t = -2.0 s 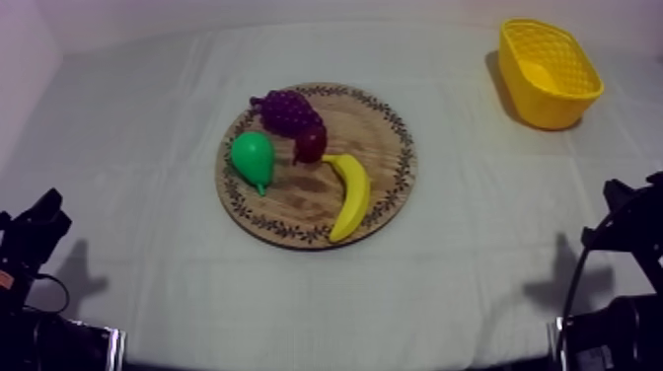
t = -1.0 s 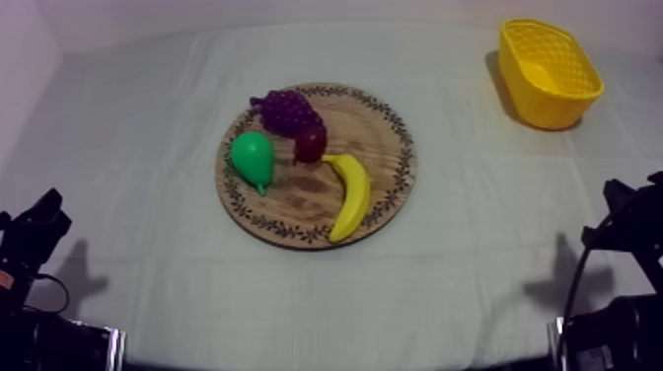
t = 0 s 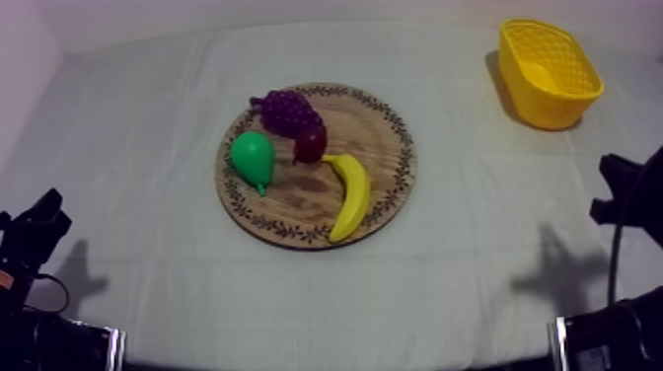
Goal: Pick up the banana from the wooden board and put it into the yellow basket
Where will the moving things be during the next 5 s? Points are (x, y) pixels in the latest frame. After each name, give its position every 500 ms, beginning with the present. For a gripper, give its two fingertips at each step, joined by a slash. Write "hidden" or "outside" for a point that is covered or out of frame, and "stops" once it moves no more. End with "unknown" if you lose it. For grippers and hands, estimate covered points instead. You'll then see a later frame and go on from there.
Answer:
robot's right gripper: (603, 162)/(605, 161) (565, 86)/(567, 86) (484, 78)/(489, 77) (409, 163)/(417, 160) (368, 192)/(427, 168) (351, 188)/(414, 168) (328, 188)/(383, 169) (326, 190)/(375, 172) (332, 177)/(374, 159) (350, 196)/(382, 177) (352, 196)/(370, 183)

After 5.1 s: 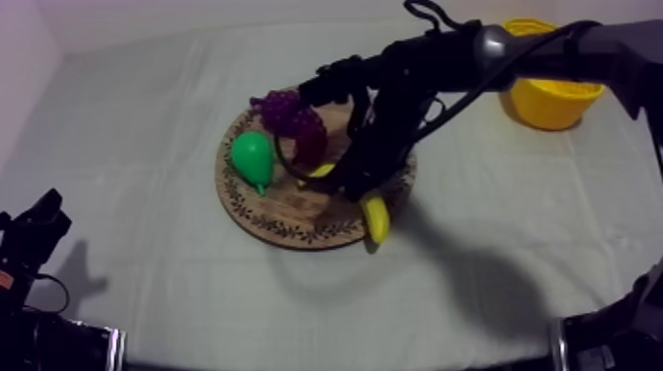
yellow toy banana: (354, 195) (370, 121) (460, 61) (537, 18) (557, 41) (547, 55) (543, 76) stops
robot's right gripper: (351, 195)/(368, 181) (365, 121)/(384, 110) (450, 11)/(469, 10) (542, 16)/(559, 20) (550, 41)/(565, 46) (540, 49)/(559, 55) (554, 40)/(569, 45) (573, 42)/(573, 42) (574, 118)/(575, 118) (588, 189)/(590, 189) (601, 187)/(601, 187)

